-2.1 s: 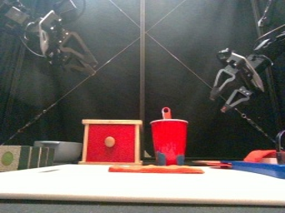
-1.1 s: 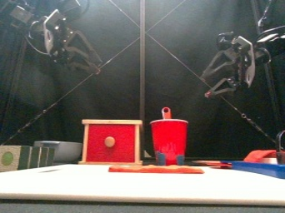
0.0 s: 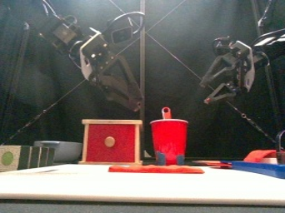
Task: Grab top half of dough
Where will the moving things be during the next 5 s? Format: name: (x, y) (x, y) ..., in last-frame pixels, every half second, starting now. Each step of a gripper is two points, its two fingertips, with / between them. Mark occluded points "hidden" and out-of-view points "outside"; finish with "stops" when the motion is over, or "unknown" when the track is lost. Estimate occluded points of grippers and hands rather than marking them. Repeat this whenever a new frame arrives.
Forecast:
left gripper: (142, 99)/(136, 110) (153, 128)/(146, 136) (151, 154)/(145, 156) (149, 163)/(144, 163) (151, 154)/(145, 159) (148, 156)/(143, 161) (144, 163)/(141, 164) (144, 165)/(142, 164) (144, 166)/(143, 164) (143, 167)/(144, 164) (143, 170)/(145, 163)

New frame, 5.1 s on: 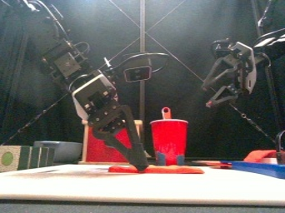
orange dough: (155, 169) (155, 169) (155, 169) (155, 169) (154, 169) (150, 160) (138, 154) (128, 152) (135, 156) stops
left gripper: (142, 171)/(145, 163) (141, 172)/(142, 167) (139, 171)/(141, 168) (138, 171)/(140, 169) (135, 170)/(136, 168) (135, 154)/(137, 153) (136, 121)/(138, 120) (137, 94)/(139, 93) (133, 117)/(134, 110) (129, 143)/(128, 124) (124, 157)/(125, 134)

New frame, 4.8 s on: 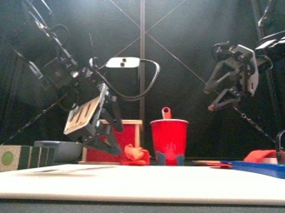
left gripper: (120, 154)/(121, 132) (130, 161)/(132, 138) (130, 165)/(134, 146) (132, 166)/(135, 149) (133, 165)/(134, 154) (134, 151)/(136, 147) (138, 136)/(141, 133) (137, 153)/(139, 147) (137, 162)/(138, 154) (138, 165)/(138, 156) (138, 167)/(138, 158)

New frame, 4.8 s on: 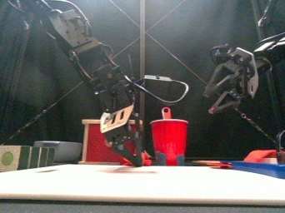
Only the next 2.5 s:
orange dough: (136, 159) (136, 159) (135, 160) (133, 156) (132, 144) (132, 135)
left gripper: (138, 167)/(138, 157) (138, 167)/(138, 159) (137, 167)/(137, 161) (134, 159)/(134, 155) (132, 141)/(133, 137) (134, 130)/(134, 127)

